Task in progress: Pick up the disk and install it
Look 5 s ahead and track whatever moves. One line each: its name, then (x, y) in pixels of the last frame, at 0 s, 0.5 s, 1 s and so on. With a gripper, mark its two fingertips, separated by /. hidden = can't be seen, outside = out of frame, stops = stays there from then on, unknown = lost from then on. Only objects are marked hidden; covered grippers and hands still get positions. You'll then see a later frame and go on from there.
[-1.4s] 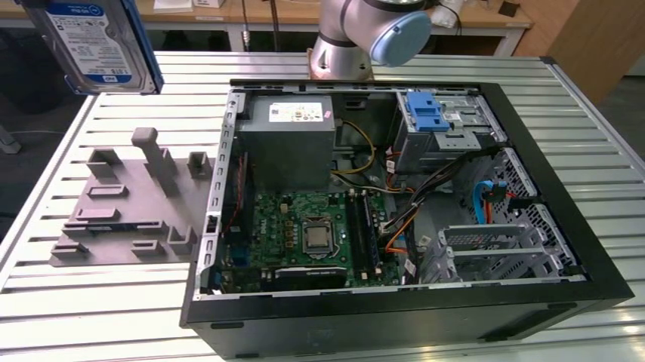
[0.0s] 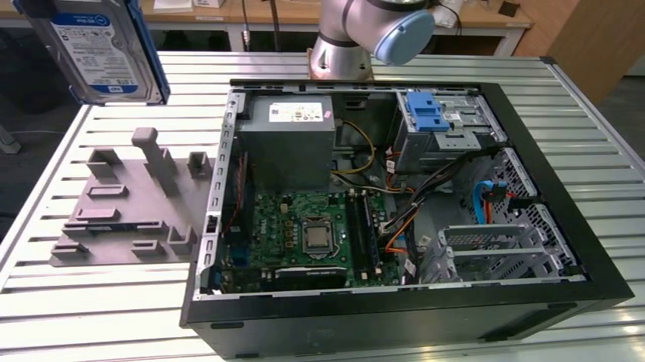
hard disk in blue caddy: (99, 44) (108, 45) (114, 47) (120, 49) (123, 51) (127, 53) (130, 56) (136, 58) (142, 60) (148, 61) (154, 62)
black robot gripper: (39, 15)/(45, 8) (49, 16)/(55, 9) (57, 19)/(63, 12) (63, 22)/(70, 14) (67, 24)/(73, 16) (71, 26)/(77, 18) (75, 30)/(81, 21) (81, 32)/(88, 24) (89, 35)/(95, 26) (96, 37)/(102, 28) (103, 40)/(109, 30)

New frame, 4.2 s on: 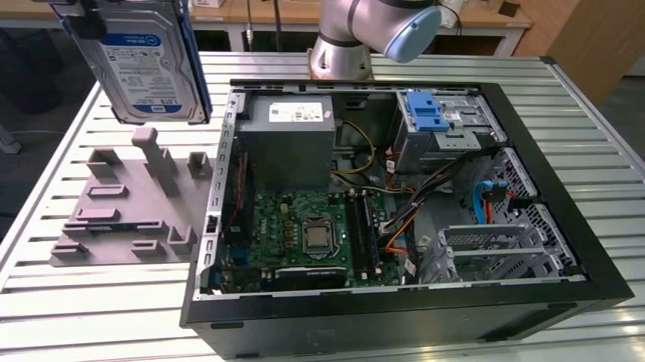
hard disk in blue caddy: (144, 60) (150, 62) (157, 63) (164, 64) (170, 66) (177, 67) (184, 68) (190, 69) (197, 70) (203, 70) (209, 71)
black robot gripper: (92, 36)/(98, 27) (99, 38)/(105, 29) (106, 40)/(112, 30) (114, 42)/(120, 32) (122, 45)/(128, 34) (130, 47)/(135, 37) (138, 49)/(143, 39) (145, 50)/(150, 40) (152, 51)/(157, 41) (160, 52)/(164, 41) (167, 53)/(171, 42)

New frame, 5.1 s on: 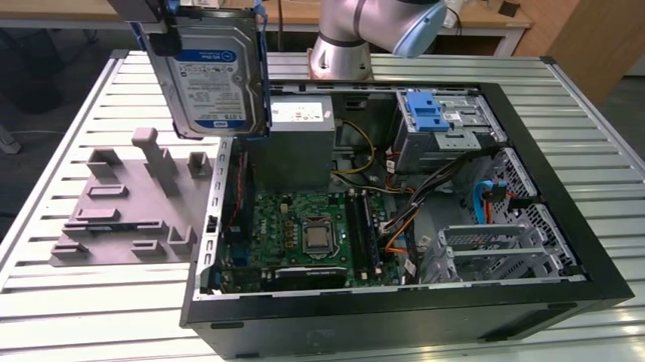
hard disk in blue caddy: (211, 71) (216, 72) (223, 72) (229, 72) (235, 72) (241, 72) (249, 73) (255, 74) (261, 74) (268, 75) (275, 76)
black robot gripper: (168, 53)/(172, 42) (175, 54)/(179, 43) (182, 54)/(186, 43) (189, 54)/(193, 43) (195, 55)/(198, 44) (202, 55)/(205, 44) (209, 56)/(212, 45) (216, 57)/(219, 46) (223, 57)/(226, 46) (231, 58)/(234, 47) (239, 59)/(242, 48)

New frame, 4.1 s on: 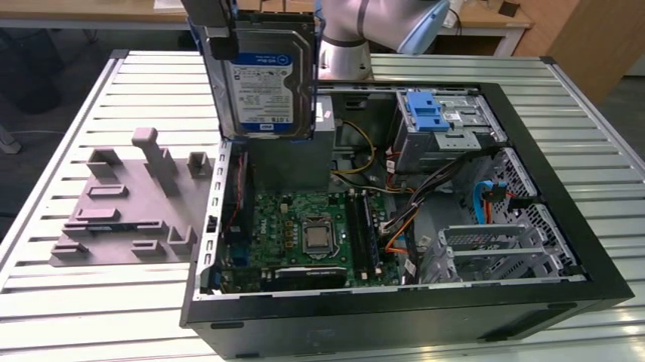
hard disk in blue caddy: (262, 74) (269, 75) (276, 76) (284, 77) (291, 77) (298, 78) (307, 78) (316, 79) (323, 79) (329, 80) (337, 80)
black robot gripper: (225, 57)/(228, 46) (233, 58)/(235, 47) (241, 59)/(243, 48) (248, 60)/(251, 48) (256, 61)/(258, 49) (264, 62)/(265, 50) (273, 62)/(274, 50) (284, 63)/(285, 51) (291, 63)/(292, 51) (299, 64)/(299, 52) (307, 64)/(307, 52)

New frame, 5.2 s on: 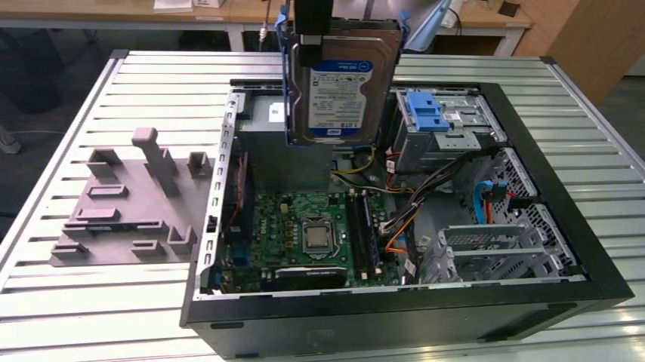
hard disk in blue caddy: (340, 80) (343, 81) (347, 81) (351, 81) (353, 82) (354, 83) (361, 87) (370, 90) (379, 96) (384, 106) (386, 110)
black robot gripper: (310, 64)/(310, 52) (314, 65)/(314, 53) (318, 65)/(318, 53) (322, 65)/(322, 53) (325, 66)/(325, 54) (325, 67)/(325, 55) (334, 71)/(333, 58) (344, 75)/(343, 62) (352, 81)/(351, 68) (356, 92)/(355, 78) (358, 97)/(357, 83)

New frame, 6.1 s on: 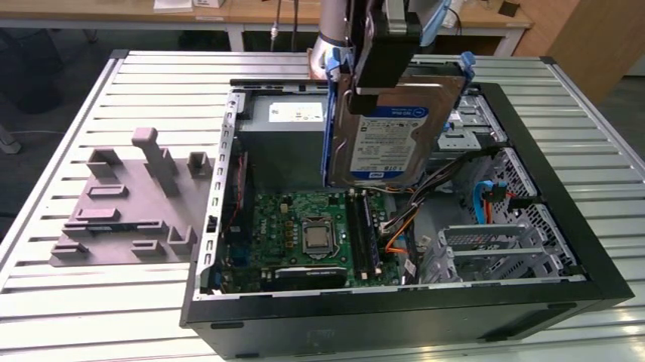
hard disk in blue caddy: (391, 124) (399, 132) (406, 139) (414, 147) (421, 153) (427, 157) (433, 161) (440, 166) (445, 169) (448, 171) (452, 173)
black robot gripper: (363, 112)/(361, 98) (371, 121)/(369, 106) (380, 129)/(377, 115) (388, 138)/(385, 124) (396, 146)/(393, 130) (403, 150)/(399, 135) (409, 155)/(406, 139) (416, 159)/(412, 143) (422, 163)/(418, 147) (426, 165)/(422, 149) (429, 168)/(425, 152)

